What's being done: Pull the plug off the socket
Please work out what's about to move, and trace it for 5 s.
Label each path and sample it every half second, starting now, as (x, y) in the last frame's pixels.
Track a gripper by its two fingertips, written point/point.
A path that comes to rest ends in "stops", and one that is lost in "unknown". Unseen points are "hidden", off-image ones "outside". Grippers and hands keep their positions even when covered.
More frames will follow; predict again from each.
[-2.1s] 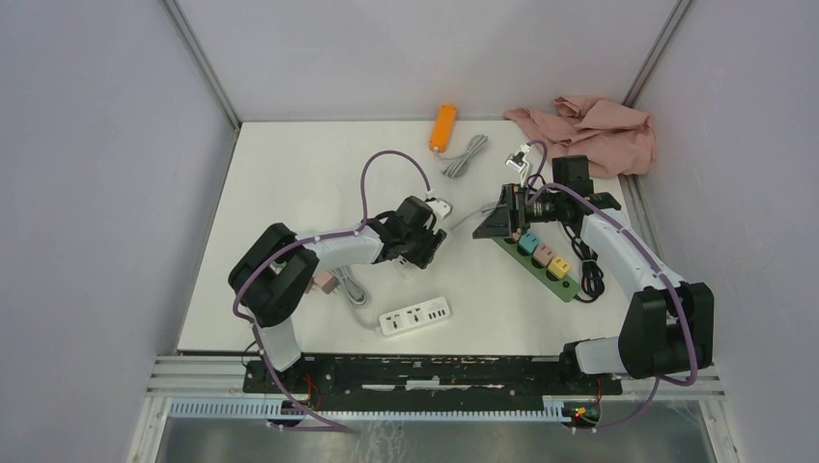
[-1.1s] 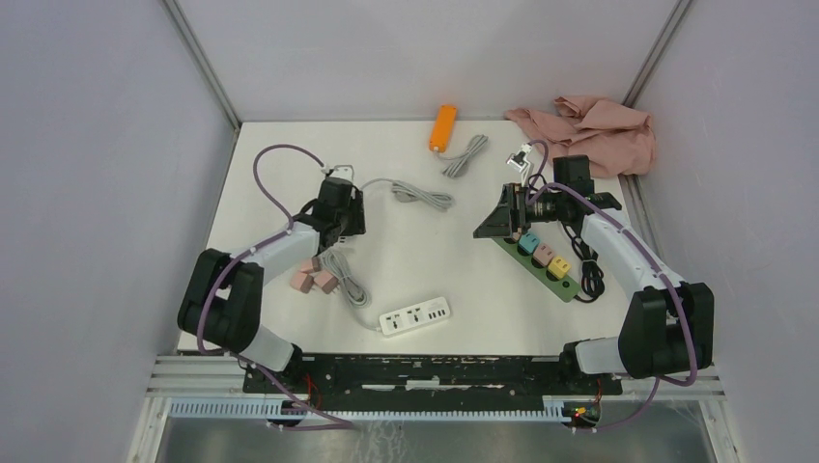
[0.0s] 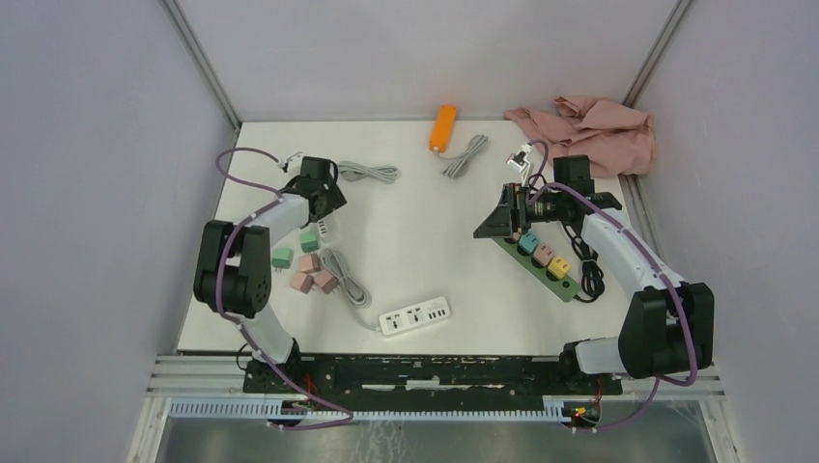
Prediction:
green power strip: (535, 262) (535, 262) (535, 262) (535, 262) (535, 262) (533, 263) (519, 269) (486, 284) (477, 293) stops
yellow plug: (559, 267) (559, 267) (559, 267) (559, 267) (559, 267) (557, 268) (544, 272) (515, 281) (504, 288) stops
robot's left gripper: (309, 218)/(334, 203) (324, 213)/(350, 198) (396, 232)/(415, 238) (408, 255)/(422, 270) (398, 260)/(415, 272) (396, 263)/(412, 275) (394, 266)/(410, 279) (393, 268)/(409, 281) (397, 267)/(411, 283) (405, 260)/(419, 279) (417, 241)/(435, 265)
robot's right gripper: (474, 233)/(483, 230) (477, 231)/(486, 227) (489, 230)/(501, 219) (512, 234)/(537, 212) (515, 253)/(537, 229) (516, 258)/(534, 237) (507, 261)/(515, 249) (467, 285)/(470, 270) (457, 299)/(459, 269) (471, 289)/(471, 256) (488, 284)/(486, 250)

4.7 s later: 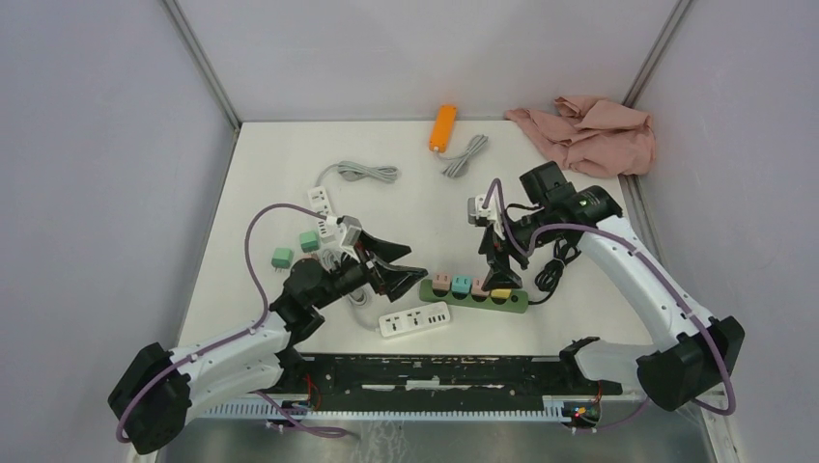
robot's left gripper: (411, 248)/(426, 269) (415, 240)/(433, 269) (441, 258)/(447, 291) (460, 269)/(460, 298) (459, 274)/(459, 294) (460, 280)/(460, 291) stops
robot's right gripper: (481, 288)/(478, 253) (493, 278)/(493, 244) (508, 291)/(506, 258) (510, 303)/(503, 268) (502, 304)/(497, 275) (502, 294)/(501, 283) (503, 294)/(501, 283) (504, 287)/(504, 277) stops

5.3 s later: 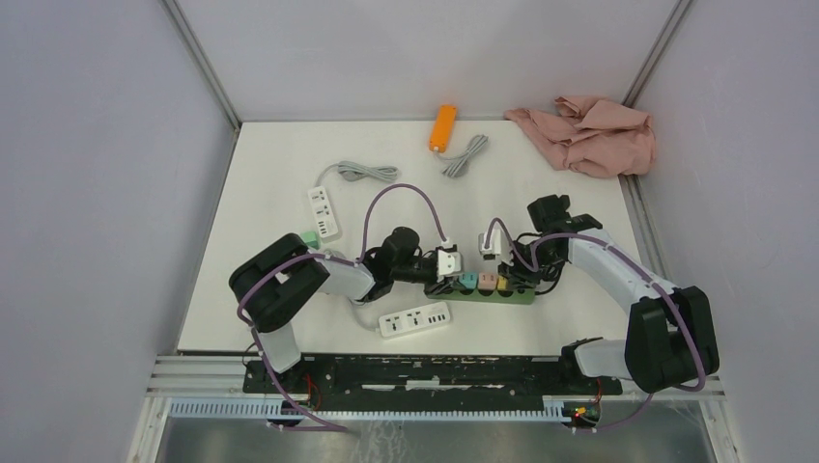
robot's left gripper: (465, 276)/(466, 287) (466, 277)/(466, 287) (467, 278)/(467, 288) (467, 278)/(467, 288) (468, 276)/(468, 286) (469, 275)/(469, 285) (465, 276)/(465, 286) (465, 268)/(466, 295) (465, 269)/(467, 292) (456, 262)/(459, 291) (458, 265)/(460, 283)

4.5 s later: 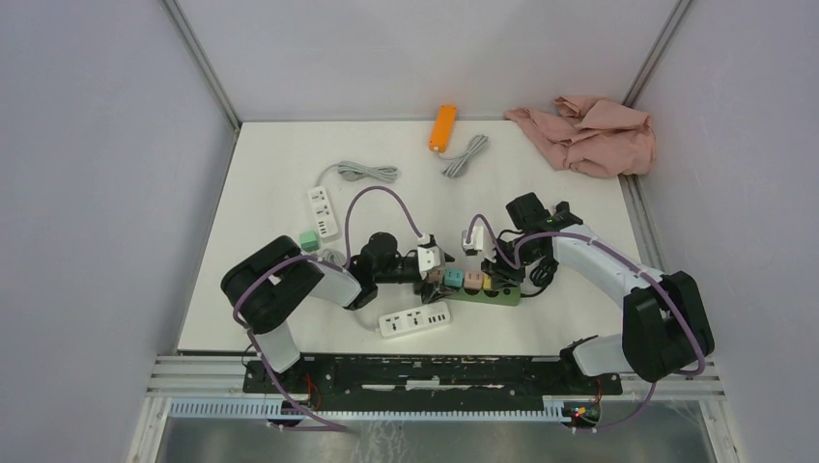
robot's left gripper: (456, 262)/(459, 291) (457, 264)/(459, 283) (462, 273)/(462, 282) (463, 274)/(463, 283) (467, 275)/(467, 285) (468, 275)/(468, 284) (468, 274)/(468, 283) (468, 274)/(468, 283) (469, 274)/(469, 283) (468, 271)/(468, 281) (465, 265)/(467, 284)

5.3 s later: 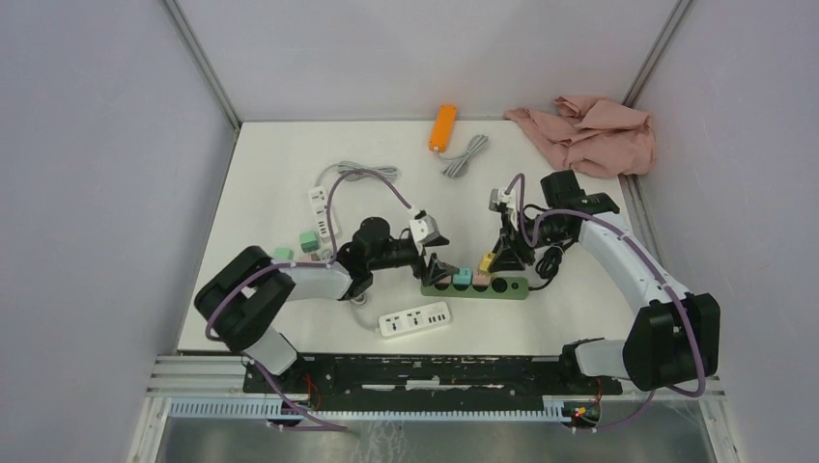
yellow plug: (488, 262) (472, 244) (473, 244) (473, 244) (455, 244) (396, 244) (354, 248) hidden hidden hidden hidden
robot's left gripper: (451, 244)/(459, 270) (426, 237)/(443, 250) (442, 243)/(471, 255) (455, 245)/(476, 254) (459, 245)/(475, 253) (387, 251)/(403, 252) (346, 255)/(361, 251) (344, 255)/(360, 250) (336, 256)/(364, 245) (363, 251)/(388, 246) (399, 245)/(414, 254)
robot's right gripper: (488, 267)/(489, 259) (470, 244)/(473, 243) (468, 243)/(471, 245) (468, 244)/(471, 246) (467, 243)/(473, 247) (468, 245)/(478, 247) (468, 246)/(479, 248) (468, 246)/(479, 248) (469, 247)/(480, 248) (473, 251)/(483, 247) (477, 254)/(485, 242)

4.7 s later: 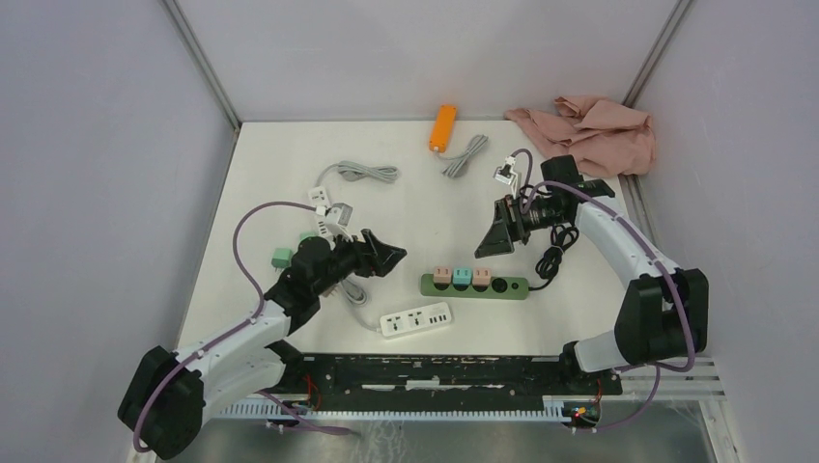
robot's left gripper: (384, 248)/(404, 251) (409, 245)/(421, 259) (435, 268)/(448, 294) (428, 272)/(439, 307) (435, 262)/(445, 293) (447, 263)/(453, 291) (464, 268)/(466, 289) (467, 277)/(468, 287) stops
robot's right gripper: (475, 253)/(485, 244) (478, 255)/(486, 241) (486, 273)/(491, 242) (487, 293)/(487, 257) (478, 287)/(476, 268) (479, 283)/(477, 273) (480, 285)/(478, 275) (481, 286)/(479, 276) (481, 283)/(480, 274) (485, 287)/(483, 277) (488, 287)/(485, 277)

